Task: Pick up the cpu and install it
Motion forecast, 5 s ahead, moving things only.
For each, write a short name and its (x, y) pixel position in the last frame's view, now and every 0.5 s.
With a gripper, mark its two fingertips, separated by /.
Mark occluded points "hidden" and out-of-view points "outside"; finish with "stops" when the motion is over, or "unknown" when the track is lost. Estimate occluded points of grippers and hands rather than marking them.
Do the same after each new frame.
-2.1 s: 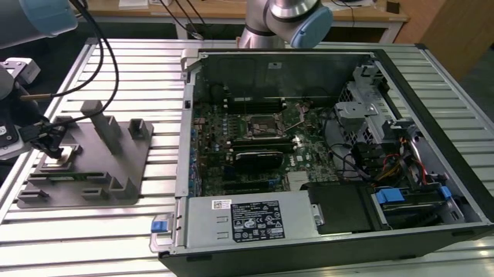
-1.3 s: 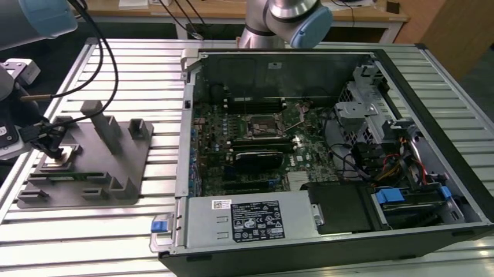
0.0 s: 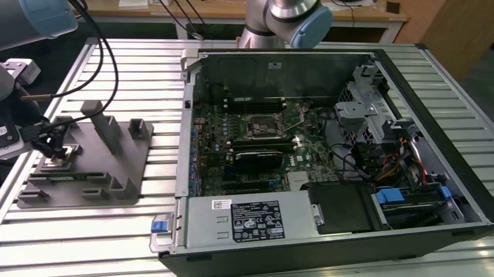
gripper: (62, 154)/(55, 154) (66, 154)/(50, 154) (70, 154)/(46, 153) (71, 154)/(47, 154) stops

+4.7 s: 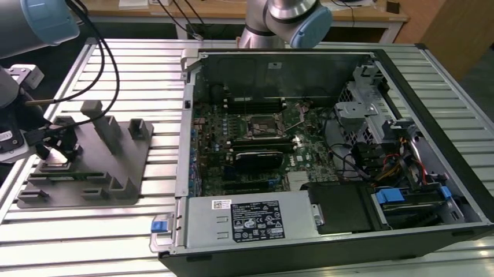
square silver CPU: (58, 158) (58, 158) (58, 158) (58, 158) (56, 155) (52, 151) (49, 148) (44, 144) (40, 139) (36, 135) (32, 131)
gripper: (73, 156)/(50, 156) (73, 156)/(50, 156) (72, 157)/(51, 156) (72, 157)/(51, 156) (70, 155)/(49, 154) (68, 152)/(46, 151) (65, 148)/(43, 148) (62, 145)/(39, 144) (58, 140)/(35, 140) (54, 136)/(31, 135) (50, 131)/(25, 130)

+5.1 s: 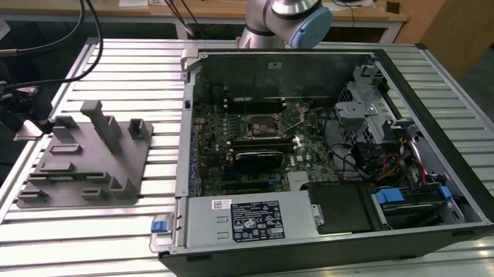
square silver CPU: (31, 130) (26, 125) (20, 120) (15, 115) (10, 109) (5, 104) hidden hidden hidden hidden hidden
gripper: (49, 129)/(25, 129) (45, 125)/(20, 124) (41, 120)/(16, 119) (36, 114)/(10, 114) (31, 108)/(5, 108) (26, 102)/outside (17, 91)/outside (13, 85)/outside (9, 80)/outside stops

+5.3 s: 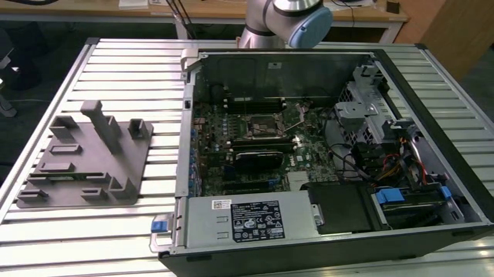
square silver CPU: hidden hidden (2, 79) (6, 79) (10, 79) (14, 78) (21, 78) (28, 78) (35, 78) (43, 78) (49, 78)
gripper: (12, 79)/outside (16, 79)/outside (20, 79)/outside (25, 79)/outside (30, 79)/(0, 79) (36, 79)/(6, 79) (43, 79)/(14, 79) (51, 79)/(22, 79) (57, 79)/(28, 79) (64, 79)/(35, 79) (70, 79)/(41, 79)

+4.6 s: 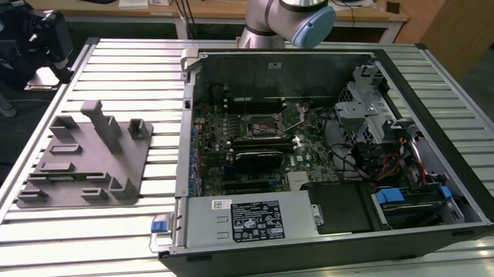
square silver CPU: (44, 78) (50, 78) (56, 78) (62, 78) (68, 78) (75, 78) (83, 78) (90, 78) (98, 78) (107, 78) (117, 78)
gripper: (65, 79)/(36, 79) (71, 79)/(42, 79) (76, 79)/(47, 79) (83, 79)/(54, 79) (89, 79)/(60, 79) (95, 79)/(66, 79) (102, 79)/(73, 79) (109, 79)/(81, 79) (116, 79)/(88, 79) (125, 79)/(96, 79) (135, 79)/(106, 79)

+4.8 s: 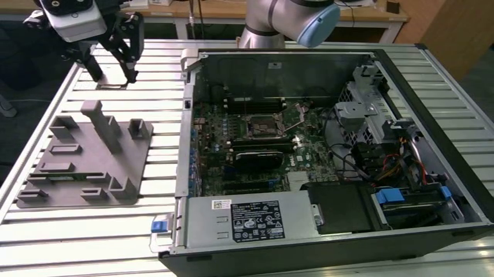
square silver CPU: (113, 78) (123, 78) (132, 78) (142, 78) (153, 78) (164, 78) (176, 77) (189, 76) (202, 76) (215, 76) (228, 76)
gripper: (131, 79)/(102, 79) (140, 79)/(111, 79) (149, 79)/(121, 79) (160, 79)/(131, 79) (170, 79)/(141, 79) (181, 79)/(153, 78) (192, 79)/(164, 78) (204, 79)/(176, 78) (217, 79)/(189, 78) (230, 79)/(202, 78) (242, 79)/(214, 78)

